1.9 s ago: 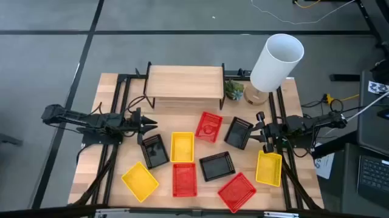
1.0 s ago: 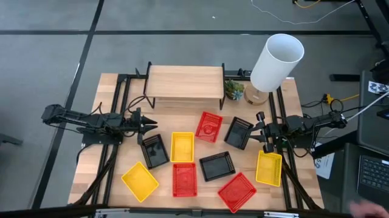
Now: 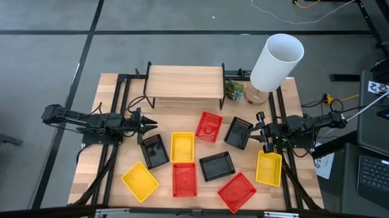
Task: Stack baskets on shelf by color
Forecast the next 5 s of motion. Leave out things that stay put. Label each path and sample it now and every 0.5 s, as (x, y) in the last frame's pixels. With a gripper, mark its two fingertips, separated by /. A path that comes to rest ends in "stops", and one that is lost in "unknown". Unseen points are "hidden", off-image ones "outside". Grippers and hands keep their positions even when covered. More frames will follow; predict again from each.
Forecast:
robot's right gripper: (246, 136)/(245, 132) (246, 136)/(245, 132) (247, 138)/(246, 135) (252, 127)/(251, 123) (255, 120)/(254, 116) (250, 141)/(251, 138) (262, 164)/(264, 161) (257, 187)/(259, 183) (259, 189)/(260, 186) (264, 185)/(266, 181) (264, 184)/(266, 180)

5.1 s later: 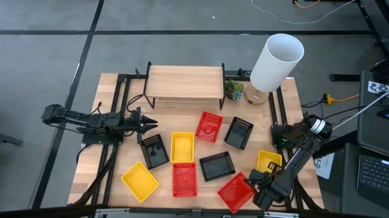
yellow plastic basket: (269, 168) (270, 167) (266, 163) (233, 126) (209, 84) (210, 78) stops
robot's right gripper: (265, 184)/(266, 180) (265, 181)/(265, 181) (263, 177)/(263, 177) (221, 140)/(221, 140) (202, 98)/(202, 98) (213, 99)/(213, 99) (212, 93)/(212, 93) (208, 93)/(208, 91) (203, 89)/(204, 84) (215, 111)/(217, 106) (235, 125)/(239, 121)

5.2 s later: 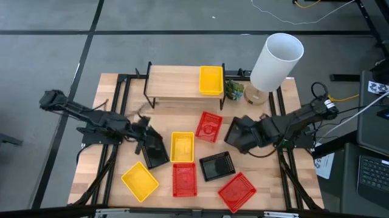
black plastic basket: (154, 151) (154, 151) (154, 151) (154, 151) (159, 129) (163, 107) (164, 89) (159, 79) stops
robot's left gripper: (163, 139)/(163, 142) (160, 158)/(160, 161) (162, 162)/(162, 165) (161, 163)/(162, 166) (161, 164)/(162, 165) (168, 141)/(168, 141) (163, 100)/(163, 100) (159, 93)/(159, 93) (159, 93)/(159, 96) (159, 89)/(159, 93) (159, 119)/(159, 123)
robot's right gripper: (247, 135)/(251, 132) (240, 149)/(243, 146) (239, 148)/(242, 145) (239, 148)/(242, 145) (239, 148)/(242, 145) (237, 149)/(241, 146) stops

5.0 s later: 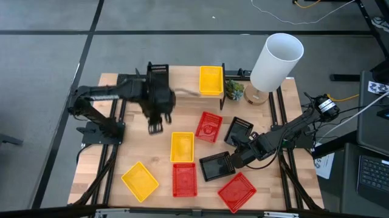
red plastic basket: (208, 127) (208, 127) (208, 127) (208, 127) (208, 127) (208, 127) (208, 127) (208, 127) (208, 129) (190, 119) (180, 101)
robot's left gripper: (159, 119)/(159, 123) (169, 141)/(170, 145) (178, 149)/(178, 153) (176, 147)/(175, 151) (165, 141)/(165, 145) (160, 132)/(159, 136) (158, 130)/(158, 134) (156, 130)/(156, 134) stops
robot's right gripper: (236, 151)/(240, 148) (236, 151)/(239, 148) (235, 154)/(238, 150) (231, 160)/(233, 156) (212, 146)/(214, 141) (208, 141)/(209, 136) (209, 140)/(210, 135) (207, 143)/(208, 138) (208, 142)/(208, 142) (199, 146)/(199, 146) (181, 97)/(181, 97)

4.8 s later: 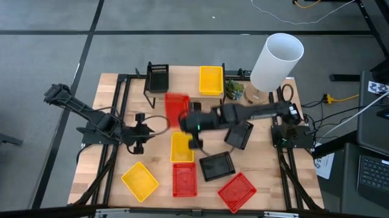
red plastic basket: (177, 110) (184, 88) (186, 79) stops
black plastic basket: (239, 133) (239, 133) (239, 133) (239, 133) (239, 133) (239, 133) (239, 133) (239, 133) (220, 132) (202, 130) (180, 135)
yellow plastic basket: (182, 147) (182, 147) (182, 147) (182, 147) (182, 147) (182, 147) (182, 147) (182, 147) (181, 147) (179, 147) (156, 152)
robot's left gripper: (155, 132)/(155, 136) (154, 130)/(154, 134) (155, 130)/(155, 133) (155, 130)/(155, 133) (155, 130)/(155, 134) (155, 130)/(155, 134) (158, 133)/(158, 137) (164, 140)/(164, 144) (166, 139)/(166, 143) stops
robot's right gripper: (182, 124)/(182, 124) (187, 91)/(187, 91) (188, 92)/(188, 92) (187, 93)/(187, 91) (185, 91)/(185, 89) (198, 100)/(199, 98) (224, 140)/(224, 138) (238, 138)/(238, 136) (192, 138)/(192, 137) (213, 135)/(214, 135) (200, 134)/(200, 134)

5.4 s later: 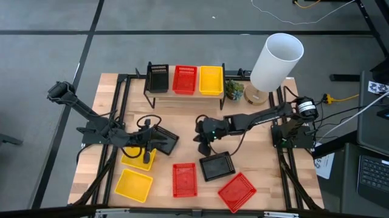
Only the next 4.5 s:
black plastic basket: (162, 139) (162, 139) (162, 139) (162, 139) (162, 139) (162, 139) (168, 139) (168, 119) (160, 86) (157, 73)
robot's left gripper: (168, 139)/(168, 143) (168, 143)/(168, 146) (175, 139)/(176, 144) (181, 144)/(181, 149) (174, 142)/(176, 146) (172, 146)/(175, 149) (177, 148)/(177, 149) (182, 143)/(182, 143) (157, 95)/(157, 95) (158, 88)/(158, 88)
robot's right gripper: (194, 140)/(194, 140) (218, 131)/(218, 131) (230, 140)/(231, 140) (226, 145)/(226, 144) (227, 150)/(226, 143) stops

